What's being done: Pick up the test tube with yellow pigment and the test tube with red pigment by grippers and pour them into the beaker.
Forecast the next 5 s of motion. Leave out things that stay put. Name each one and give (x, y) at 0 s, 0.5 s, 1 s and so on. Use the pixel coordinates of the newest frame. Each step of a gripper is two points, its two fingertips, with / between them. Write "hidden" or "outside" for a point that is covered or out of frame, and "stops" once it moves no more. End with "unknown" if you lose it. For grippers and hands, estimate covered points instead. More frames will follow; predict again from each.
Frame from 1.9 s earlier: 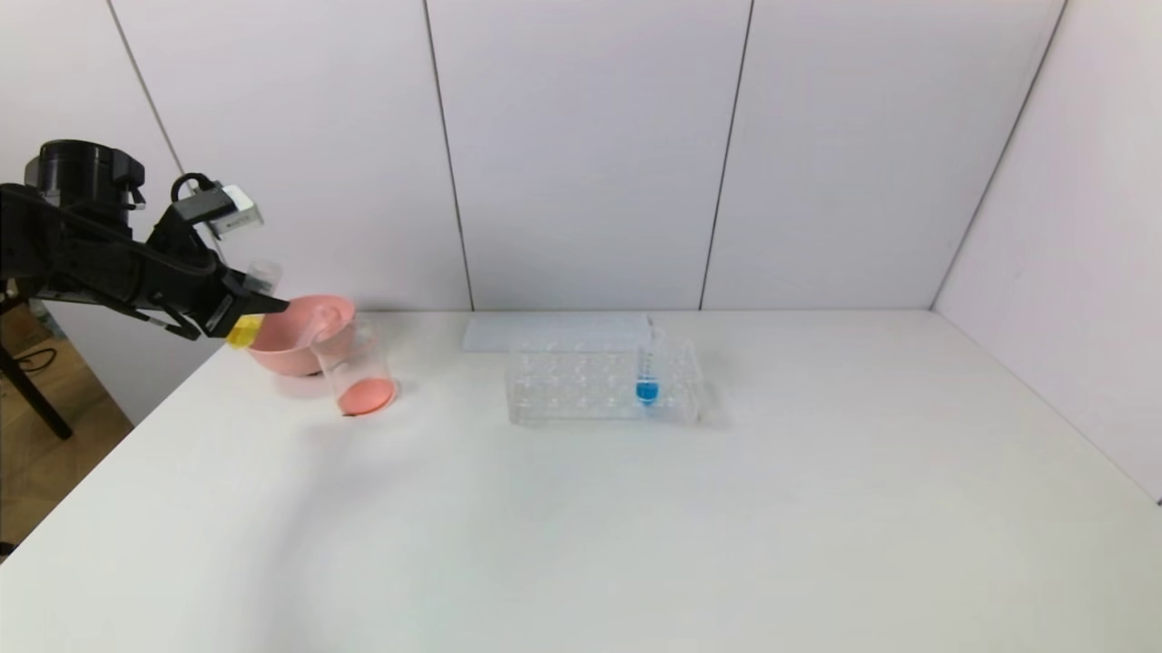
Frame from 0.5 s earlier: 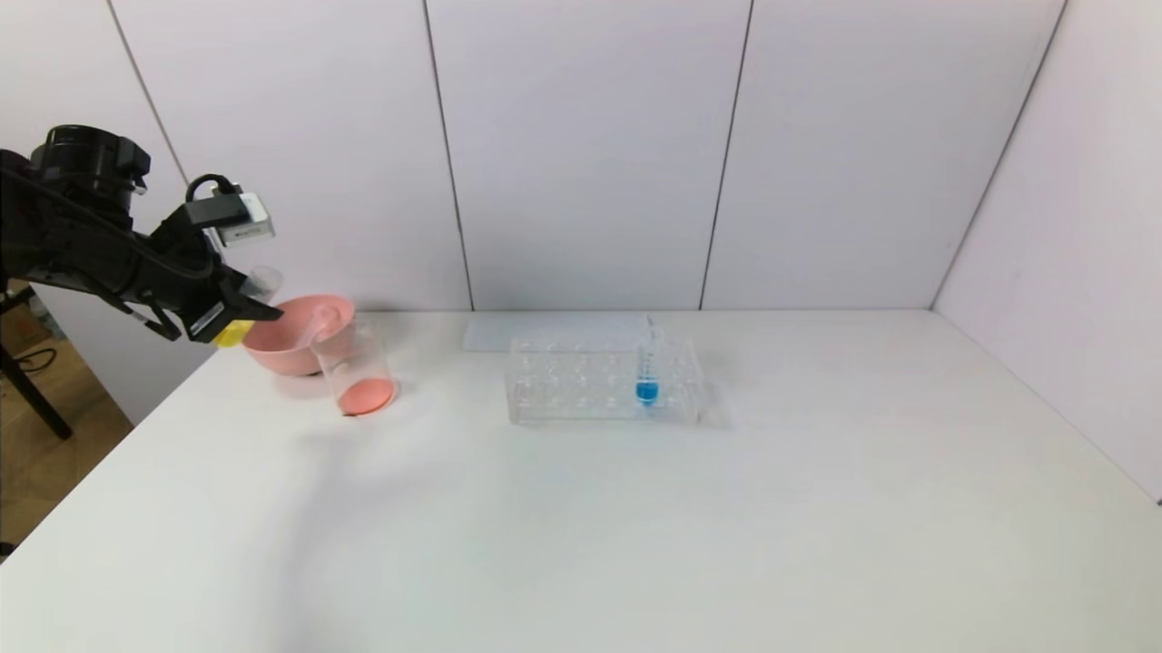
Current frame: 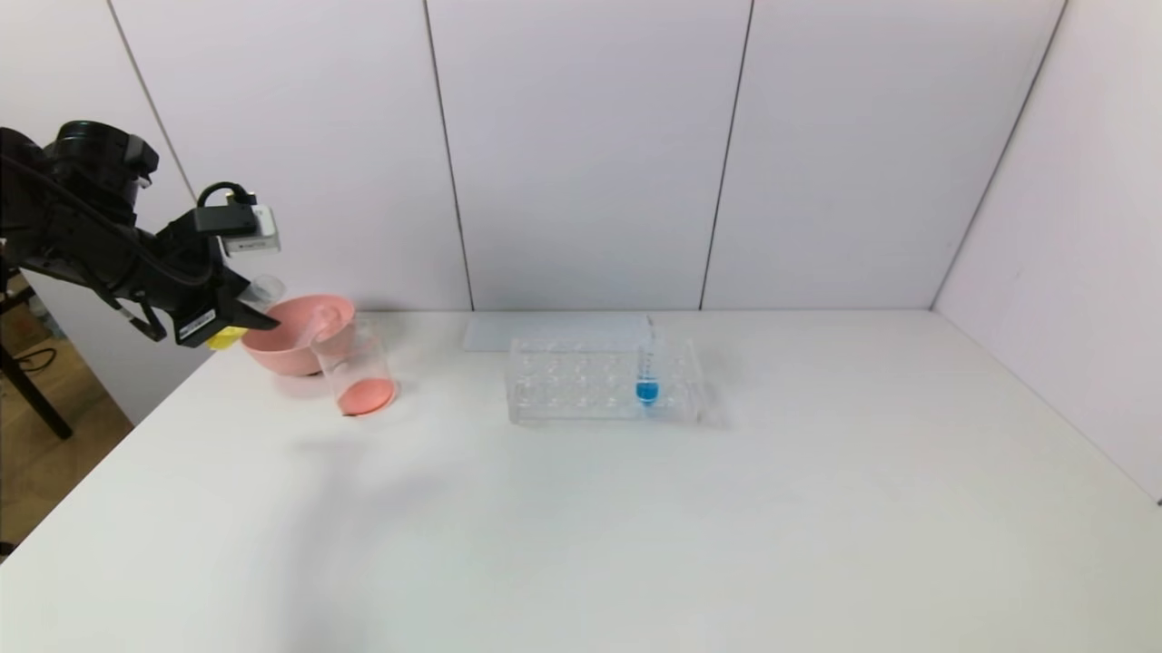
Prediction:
test tube with yellow pigment: (243, 314) (243, 331) (241, 339) (240, 344) (244, 346) (247, 344) (249, 342) (254, 342) stops
robot's left gripper: (267, 303)/(271, 319) (269, 322)/(271, 339) (267, 331)/(268, 347) (265, 339)/(265, 355) (276, 343)/(276, 359) (267, 344)/(267, 361) (267, 338)/(268, 354) (278, 336)/(279, 352) stops

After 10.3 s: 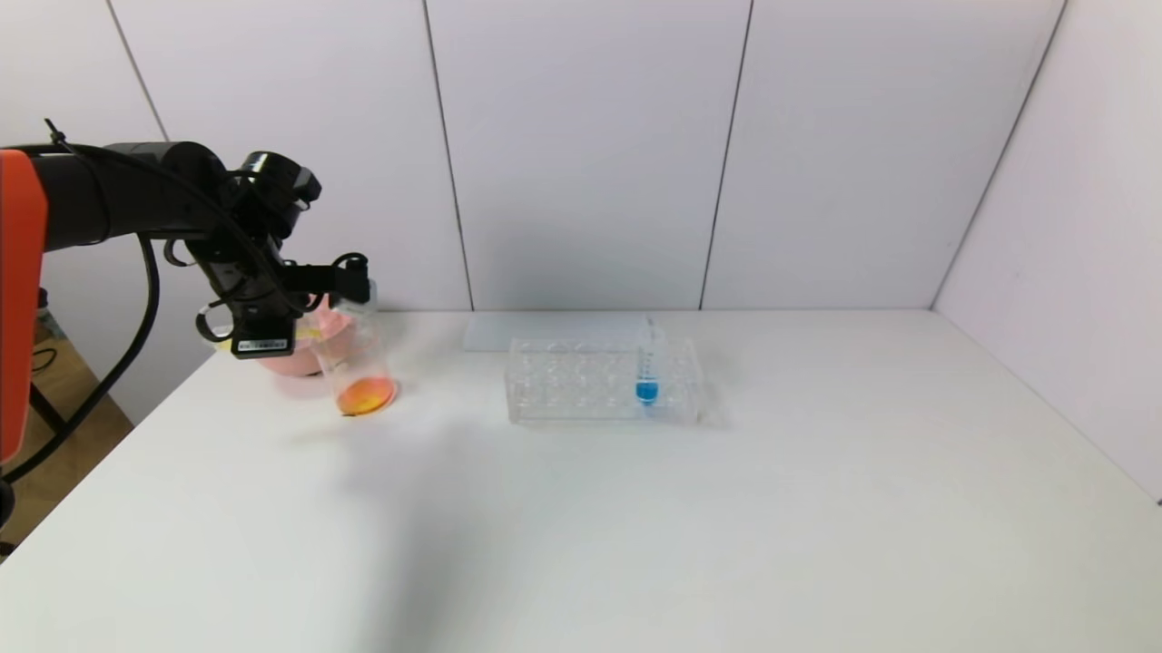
robot's left gripper: (284, 328)/(283, 345) (286, 327)/(285, 344) (292, 326)/(292, 344) (294, 327)/(294, 344) (292, 328)/(292, 346) (291, 328)/(291, 345) (288, 327)/(287, 345) (290, 329)/(290, 346) (292, 324)/(292, 342) (308, 323)/(312, 339) (303, 321)/(307, 338)

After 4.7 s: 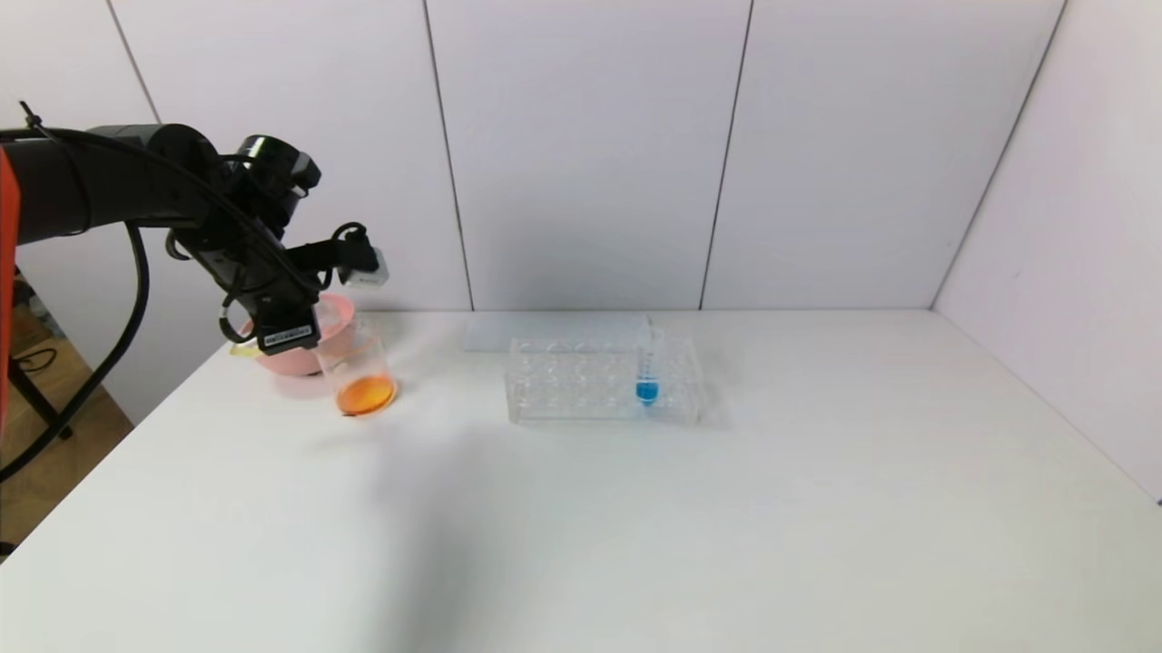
test tube with yellow pigment: (289, 330) (284, 324) (271, 308) (260, 279) (257, 248) (266, 231) (274, 237) (276, 261) (276, 285) (276, 301) (280, 312)
robot's left gripper: (306, 322)/(311, 339) (297, 318)/(302, 335) (294, 297)/(306, 310) (268, 262)/(284, 270) (261, 215)/(279, 216) (269, 202)/(287, 200) (267, 219)/(283, 215) (267, 238)/(283, 235) (266, 258)/(281, 254) (262, 275)/(277, 272) (264, 287)/(286, 282)

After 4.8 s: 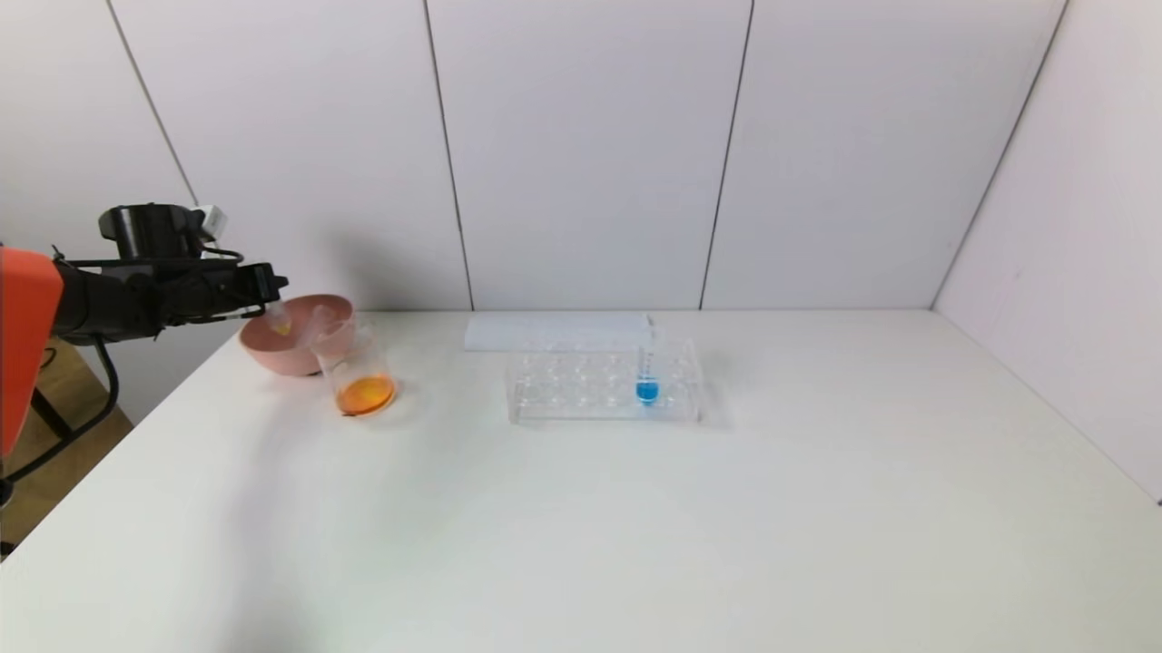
test tube with yellow pigment: (276, 310) (287, 316) (298, 321) stops
robot's left gripper: (266, 284)/(282, 281) (252, 290)/(299, 280) (238, 276)/(300, 266) (187, 202)/(262, 199) (74, 109)/(176, 110) outside outside outside outside outside outside

